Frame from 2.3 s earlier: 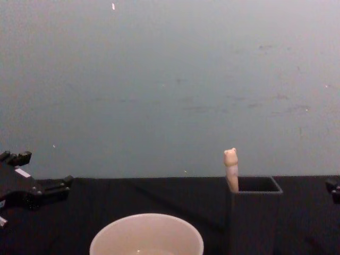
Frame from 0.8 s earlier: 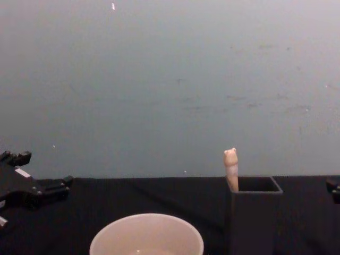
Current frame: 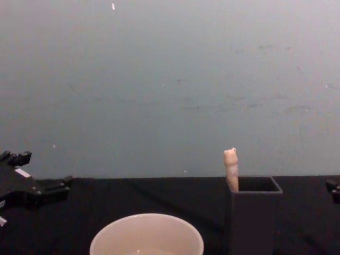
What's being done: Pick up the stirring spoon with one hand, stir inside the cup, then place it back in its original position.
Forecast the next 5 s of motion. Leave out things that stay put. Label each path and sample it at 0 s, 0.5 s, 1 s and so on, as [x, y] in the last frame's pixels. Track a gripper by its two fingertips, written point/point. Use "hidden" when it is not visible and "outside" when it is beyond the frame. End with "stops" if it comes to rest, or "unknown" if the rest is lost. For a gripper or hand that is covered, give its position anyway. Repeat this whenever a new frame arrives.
metal spoon with beige bear handle: [235, 198] [235, 198] [235, 198] [235, 198] [235, 198] [235, 198] [235, 198] [235, 198] [235, 198] [236, 197] [240, 164]
robot's right gripper: [332, 184]/outside [323, 158]/outside [284, 151]/[320, 135] [248, 174]/[281, 156] [219, 177]/[253, 159] [208, 179]/[243, 161] [206, 179]/[241, 161] [208, 178]/[239, 162] [217, 173]/[231, 166] [222, 171]/[229, 168] [229, 140]/[236, 137]

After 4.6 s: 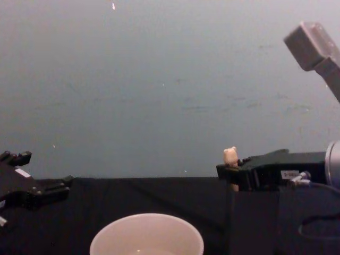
metal spoon with beige bear handle: [236, 197] [241, 155] [242, 117] [223, 110] [186, 142] [157, 174] [149, 197] [148, 209] [156, 211] [155, 217] [150, 224]
robot's right gripper: [222, 170]/[229, 167] [231, 128]/[239, 125] [240, 75]/[248, 74] [217, 56]/[225, 55] [174, 91]/[182, 90] [151, 136]/[160, 132] [142, 160]/[151, 156] [140, 176]/[148, 171] [148, 176]/[157, 171] [158, 177]/[166, 172] [152, 184]/[161, 178]

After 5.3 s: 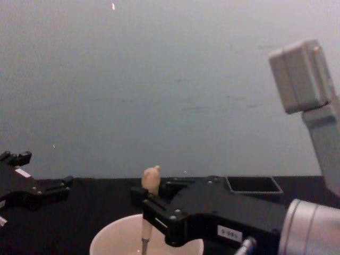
metal spoon with beige bear handle: [147, 229] [144, 219] [155, 212] [165, 215] [165, 222] [145, 225] [140, 218] [154, 210] [168, 210] [159, 223] [143, 224]
robot's right gripper: [138, 192]/[147, 186] [132, 181]/[141, 176] [147, 176]/[155, 171] [162, 177]/[171, 172] [157, 182]/[166, 176] [134, 191]/[143, 185] [129, 180]/[138, 175] [146, 173]/[155, 169] [163, 172]/[172, 168] [153, 183]/[162, 177] [132, 188]/[141, 182]

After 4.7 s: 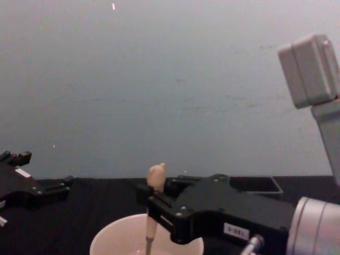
metal spoon with beige bear handle: [151, 229] [138, 220] [149, 200] [160, 180] [181, 162] [214, 147] [247, 132] [264, 133] [259, 165] [255, 187] [255, 193]
robot's right gripper: [143, 189]/[152, 183] [129, 183]/[139, 178] [139, 174]/[148, 170] [156, 162]/[165, 158] [173, 101]/[182, 99] [225, 51]/[234, 49] [266, 66]/[275, 64] [264, 89]/[273, 87] [255, 132]/[263, 129] [250, 153]/[258, 150] [248, 161]/[256, 158]

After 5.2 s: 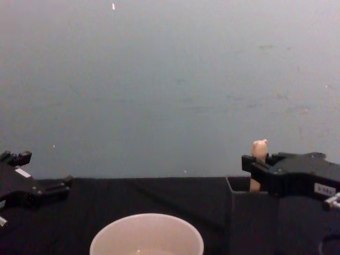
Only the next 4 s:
metal spoon with beige bear handle: [254, 195] [246, 205] [242, 207] stops
robot's right gripper: [248, 161]/[256, 158] [238, 162]/[262, 153] [231, 165]/[271, 150] [242, 122]/[282, 114] [282, 127]/[325, 120] [288, 184]/[329, 173] [288, 189]/[329, 177] stops

